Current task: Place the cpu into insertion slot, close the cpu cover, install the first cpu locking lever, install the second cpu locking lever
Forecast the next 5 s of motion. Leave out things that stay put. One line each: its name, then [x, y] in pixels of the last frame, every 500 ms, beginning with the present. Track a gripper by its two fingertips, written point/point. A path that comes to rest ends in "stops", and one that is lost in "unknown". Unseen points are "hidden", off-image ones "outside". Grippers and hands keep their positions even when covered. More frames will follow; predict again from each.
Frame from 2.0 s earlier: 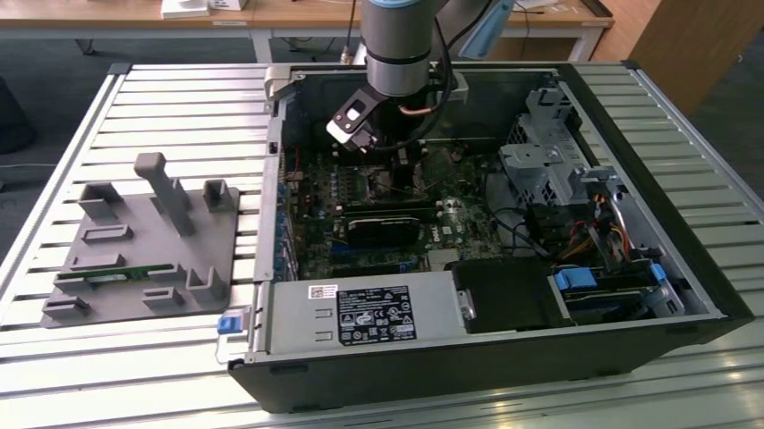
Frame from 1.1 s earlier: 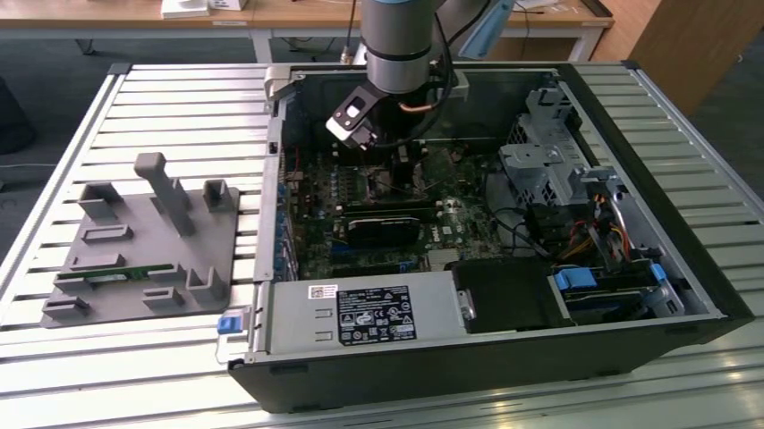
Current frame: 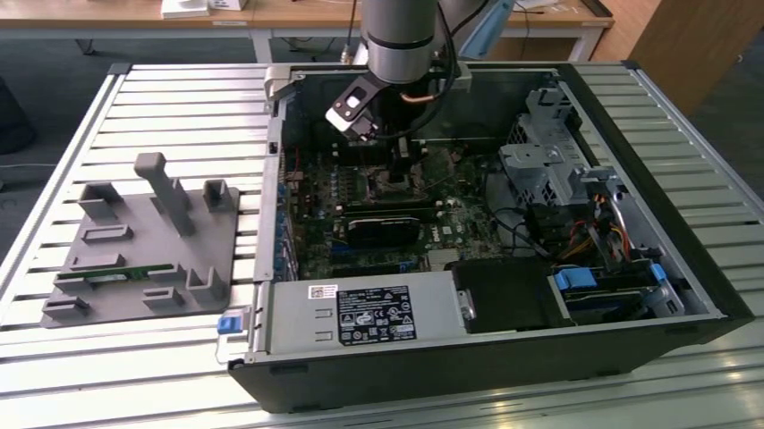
gripper: [397, 192]/[393, 176] [395, 187]/[394, 182] [395, 184]/[395, 183] [395, 181]/[395, 181] [395, 179]/[395, 179] [395, 177]/[395, 177] [396, 172]/[396, 172] [396, 167]/[396, 167] [396, 163]/[396, 162] [397, 153]/[397, 152] [398, 144]/[398, 144]

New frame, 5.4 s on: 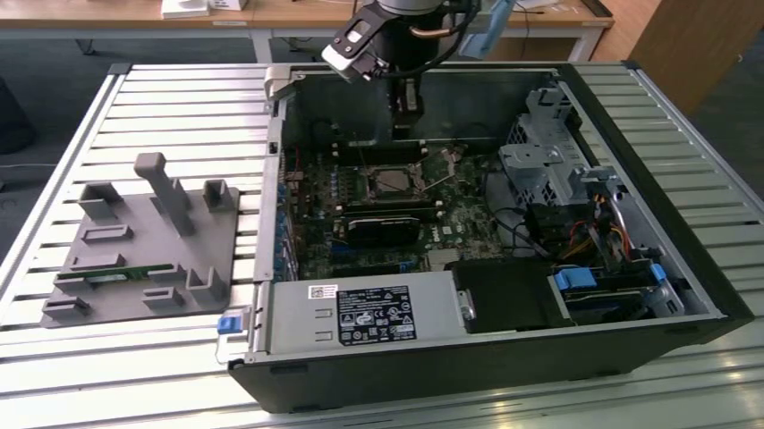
gripper: [399, 146]/[399, 146] [401, 149]/[401, 149] [408, 149]/[408, 149] [411, 151]/[411, 150] [417, 152]/[417, 152] [420, 153]/[420, 152] [423, 154]/[423, 154] [427, 156]/[427, 156] [433, 157]/[432, 157] [440, 157]/[440, 157] [443, 157]/[443, 157]

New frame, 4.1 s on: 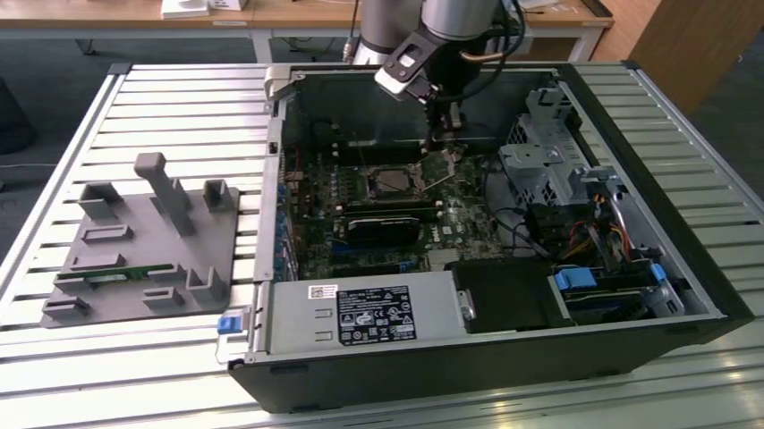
gripper: [434, 157]/[434, 157] [441, 157]/[441, 157] [444, 157]/[444, 157] [447, 158]/[447, 158] [451, 160]/[451, 160] [454, 161]/[454, 161] [457, 161]/[457, 160] [460, 161]/[460, 161] stops

